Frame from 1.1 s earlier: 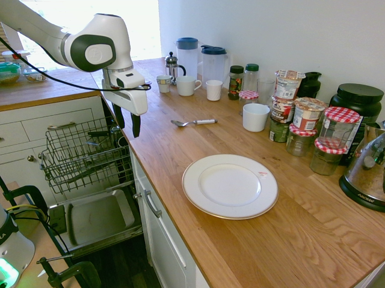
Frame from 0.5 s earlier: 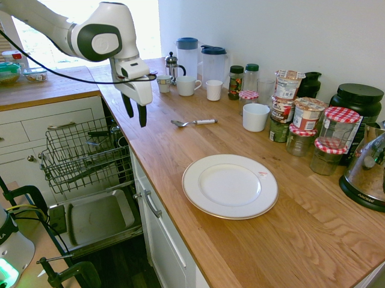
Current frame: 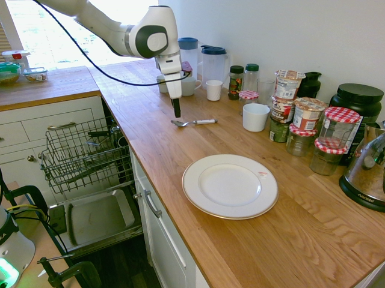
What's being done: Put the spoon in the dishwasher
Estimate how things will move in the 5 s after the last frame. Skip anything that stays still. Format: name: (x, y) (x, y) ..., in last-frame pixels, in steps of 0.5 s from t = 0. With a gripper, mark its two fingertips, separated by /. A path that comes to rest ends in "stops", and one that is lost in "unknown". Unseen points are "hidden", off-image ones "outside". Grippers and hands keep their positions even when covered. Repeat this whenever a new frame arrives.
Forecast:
metal spoon with white handle: (194, 122) (194, 122) (194, 122) (194, 122) (194, 122) (195, 123) (179, 106) (128, 101) (95, 113) (85, 133) (87, 149)
gripper: (178, 115)/(175, 106) (191, 121)/(189, 113) (192, 128)/(191, 120) (191, 128)/(189, 119) (192, 126)/(191, 121) (193, 124)/(193, 122) (181, 108)/(181, 107) (124, 100)/(124, 100) (91, 114)/(90, 114) (79, 134)/(79, 134) (90, 150)/(90, 149)

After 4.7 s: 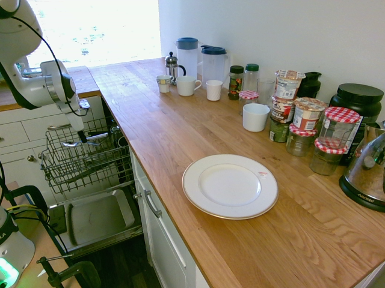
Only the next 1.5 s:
metal spoon with white handle: (85, 140) (88, 153) (90, 157) (91, 160)
gripper: (84, 140)/(84, 139) (89, 154)/(88, 153) (90, 158)/(90, 158) (93, 157)/(93, 156)

